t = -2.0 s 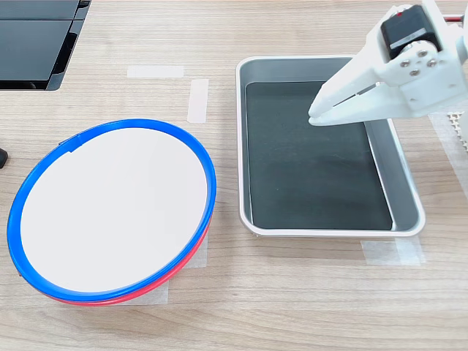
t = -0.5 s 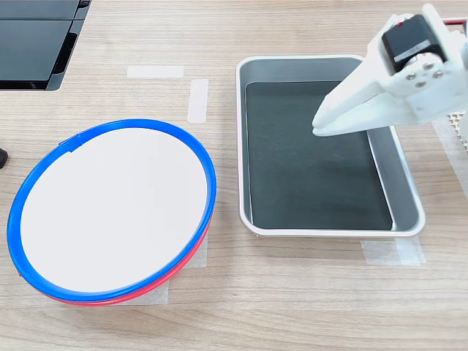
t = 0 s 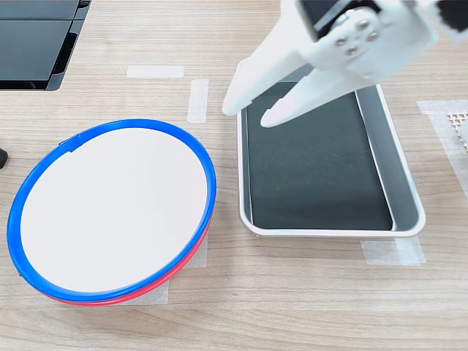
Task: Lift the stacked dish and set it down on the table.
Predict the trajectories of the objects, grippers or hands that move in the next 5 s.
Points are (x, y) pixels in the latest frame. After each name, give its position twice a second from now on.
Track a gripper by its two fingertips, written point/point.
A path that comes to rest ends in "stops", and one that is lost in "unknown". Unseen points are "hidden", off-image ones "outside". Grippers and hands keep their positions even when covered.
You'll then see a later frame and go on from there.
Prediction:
blue-rimmed white dish: (112, 210) (112, 210) (112, 210) (105, 212) (99, 204) (106, 212) (112, 219) (109, 218) (99, 213) (100, 209) (107, 203)
gripper: (244, 109)/(264, 118) (204, 164)/(229, 164) (198, 161)/(200, 161) (185, 149)/(186, 149) (173, 123)/(174, 124) (147, 67)/(147, 67) (226, 149)/(248, 148) (197, 178)/(221, 175) (178, 187)/(202, 185) (173, 195)/(198, 193) (165, 177)/(167, 177)

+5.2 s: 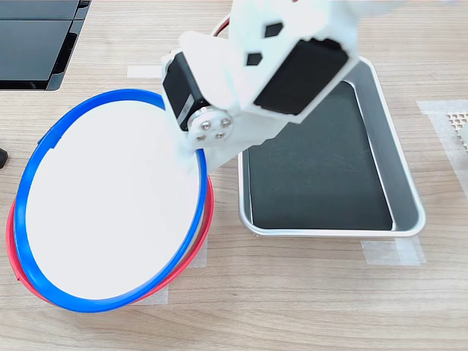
blue-rimmed white dish: (110, 200) (86, 82) (113, 6) (113, 38) (129, 59) (135, 68) (142, 71) (147, 73) stops
gripper: (174, 166)/(175, 166) (155, 65)/(157, 66) (172, 9)/(173, 10) (162, 46)/(163, 46) (180, 74)/(181, 74) (183, 85)/(184, 85) (191, 90)/(207, 95) (235, 67)/(253, 72) (266, 9)/(266, 9) (305, 86)/(305, 86) (308, 90)/(308, 90)

